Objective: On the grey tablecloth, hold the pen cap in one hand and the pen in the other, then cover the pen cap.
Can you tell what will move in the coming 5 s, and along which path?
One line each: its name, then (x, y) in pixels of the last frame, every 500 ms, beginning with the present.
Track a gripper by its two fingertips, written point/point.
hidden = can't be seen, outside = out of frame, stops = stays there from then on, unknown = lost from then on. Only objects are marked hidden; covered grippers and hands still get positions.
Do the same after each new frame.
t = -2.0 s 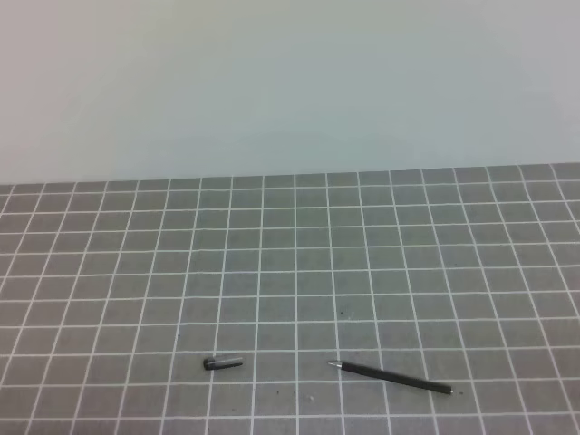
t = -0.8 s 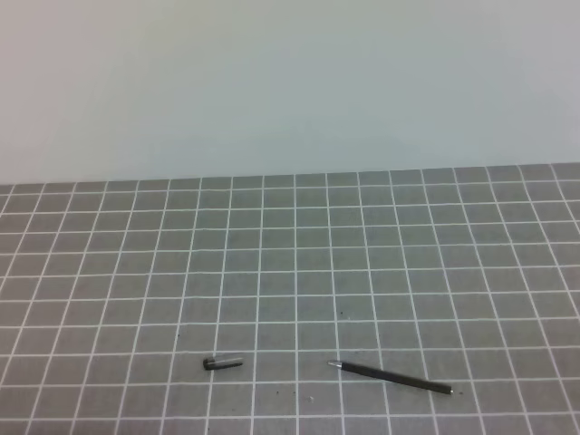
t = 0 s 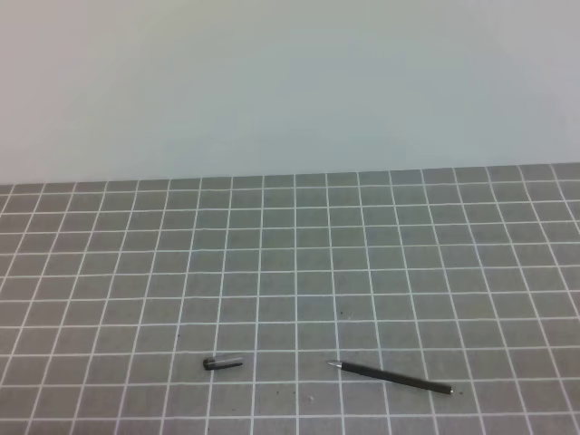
left gripper: outside outside outside outside outside outside (71, 304)/(74, 247) (123, 321)/(144, 297) (214, 368)/(227, 334) (227, 385)/(227, 352) (227, 387)/(227, 359)
right gripper: outside outside outside outside outside outside (551, 333)/(545, 311) (496, 401)/(483, 380) (494, 409)/(481, 388) stops

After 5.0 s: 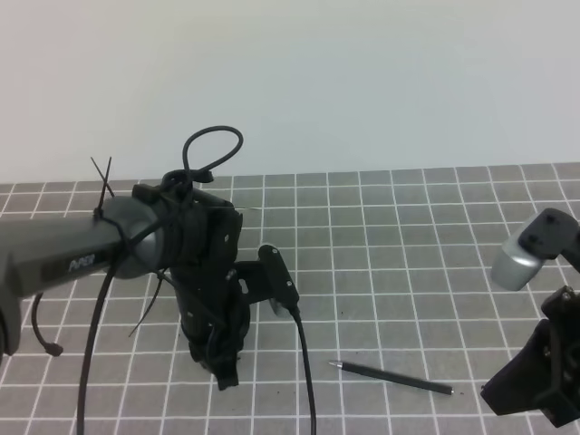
black pen cap: hidden (212, 348) (210, 340) (207, 328) (206, 320) (206, 320) (238, 321) (276, 331) (307, 295) (302, 274) (308, 280)
black pen: (392, 377) (392, 377) (393, 376) (394, 374) (392, 381) (406, 353) (468, 226) (516, 215) (506, 214) (500, 213) (486, 217)
left gripper: (227, 387)/(227, 359) (212, 380)/(218, 345) (204, 373)/(211, 332) (199, 367)/(207, 320) (196, 363)/(205, 314) (197, 363)/(205, 314) (224, 361)/(238, 316) (274, 358)/(274, 323) (310, 315)/(305, 285) (304, 295)/(299, 263) (311, 307)/(307, 268)
right gripper: (496, 412)/(482, 391) (495, 418)/(479, 401) (479, 423)/(465, 397) (454, 428)/(445, 384) (435, 430)/(431, 384) (450, 407)/(445, 357) (542, 309)/(532, 231) (559, 236)/(554, 201) (539, 217)/(536, 193) (531, 216)/(528, 191) (518, 216)/(514, 191)

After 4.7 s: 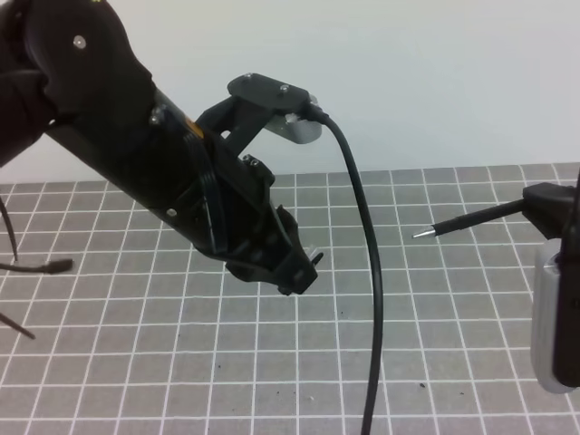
black pen cap: (300, 266) (313, 289) (326, 312) (337, 325) (345, 323) (352, 320) (356, 315) (356, 305) (357, 295) (353, 291) (348, 291)
black pen: (498, 212) (479, 220) (460, 228) (447, 234) (441, 236) (436, 238) (433, 240) (432, 241) (429, 242) (419, 244) (412, 246)
left gripper: (302, 287)/(297, 255) (316, 320)/(313, 278) (331, 353)/(329, 301) (343, 370)/(341, 313) (350, 363)/(347, 309) (357, 357)/(353, 306) (364, 347)/(358, 299) (370, 332)/(360, 288) (373, 320)/(361, 279) (368, 316)/(357, 274) (361, 313)/(352, 274)
right gripper: (528, 216)/(526, 190) (511, 216)/(506, 192) (493, 216)/(487, 193) (480, 217)/(473, 195) (472, 221)/(464, 197) (463, 224)/(456, 200) (459, 227)/(452, 202) (461, 228)/(454, 204) (460, 229)/(453, 206) (448, 234)/(441, 212) (439, 238)/(433, 216)

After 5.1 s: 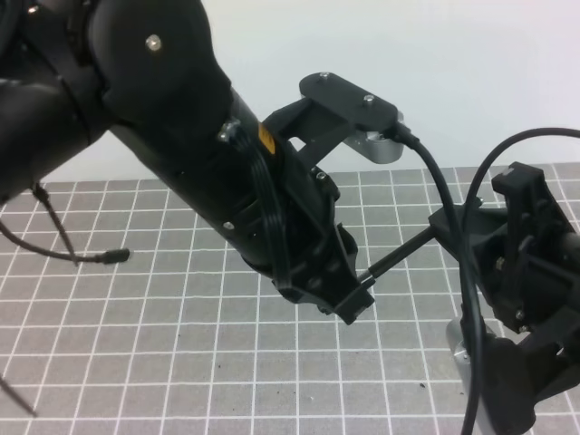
black pen cap: (347, 291) (318, 288) (310, 276) (381, 227) (397, 273) (414, 320) (430, 366) stops
black pen: (411, 247) (383, 255) (372, 259) (431, 243) (436, 296) (440, 349) (445, 402) stops
left gripper: (360, 313)/(351, 274) (371, 297)/(365, 244) (371, 279)/(368, 217) (324, 253)/(326, 195) (292, 283)/(290, 222) (261, 314)/(254, 249) (230, 344)/(217, 276) (173, 369)/(166, 328) (139, 364)/(131, 345) (122, 352)/(113, 333) (101, 349)/(94, 330)
right gripper: (438, 238)/(431, 217) (421, 249)/(415, 226) (411, 257)/(406, 233) (430, 256)/(428, 234) (429, 295)/(431, 265) (428, 334)/(435, 295) (428, 373)/(439, 326) outside outside outside outside

